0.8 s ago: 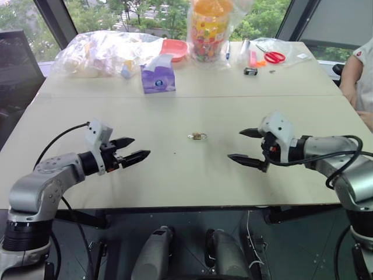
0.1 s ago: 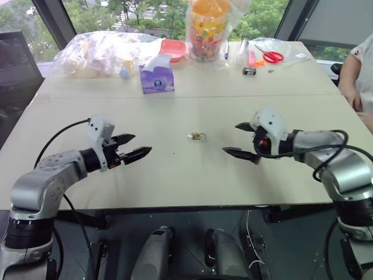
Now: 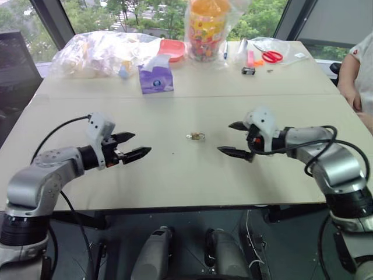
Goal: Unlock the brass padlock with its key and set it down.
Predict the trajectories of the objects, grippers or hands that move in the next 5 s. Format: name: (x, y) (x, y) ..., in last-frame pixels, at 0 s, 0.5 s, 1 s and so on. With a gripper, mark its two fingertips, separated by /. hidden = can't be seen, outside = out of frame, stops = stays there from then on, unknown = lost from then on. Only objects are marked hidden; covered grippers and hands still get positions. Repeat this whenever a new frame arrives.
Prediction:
brass padlock: (198, 136) (196, 136) (194, 136) (195, 133) (183, 116) (181, 109) (183, 107) (186, 106) (182, 106) (178, 106) (177, 105)
small silver key: (189, 136) (187, 136) (185, 136) (186, 133) (171, 116) (169, 109) (171, 107) (174, 107) (171, 106) (166, 105) hidden
left gripper: (135, 135)/(152, 148) (135, 138)/(150, 154) (135, 139)/(150, 157) (139, 131)/(154, 146) (153, 109)/(163, 117) (163, 106)/(167, 109) (169, 107)/(171, 108) (174, 106)/(174, 108) (171, 101)/(175, 107) (175, 102)/(179, 109) (175, 102)/(179, 108)
right gripper: (228, 125)/(217, 148) (208, 127)/(201, 148) (191, 128)/(186, 148) (190, 127)/(187, 136) (176, 110)/(175, 121) (174, 103)/(173, 114) (176, 100)/(175, 112) (180, 100)/(178, 111) (175, 100)/(175, 111) (173, 99)/(173, 111) (187, 86)/(178, 105)

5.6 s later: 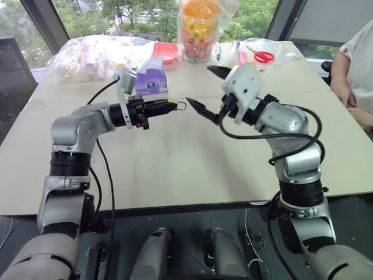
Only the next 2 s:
brass padlock: (177, 105) (177, 106) (178, 107) (200, 130) (204, 141)
left gripper: (174, 102)/(178, 106) (175, 102)/(179, 106) (175, 102)/(180, 106) (200, 125)/(202, 128) (212, 132)/(217, 135)
right gripper: (207, 67)/(186, 97) (205, 75)/(185, 103) (201, 84)/(184, 111) (230, 124)/(216, 147) (235, 135)/(220, 156)

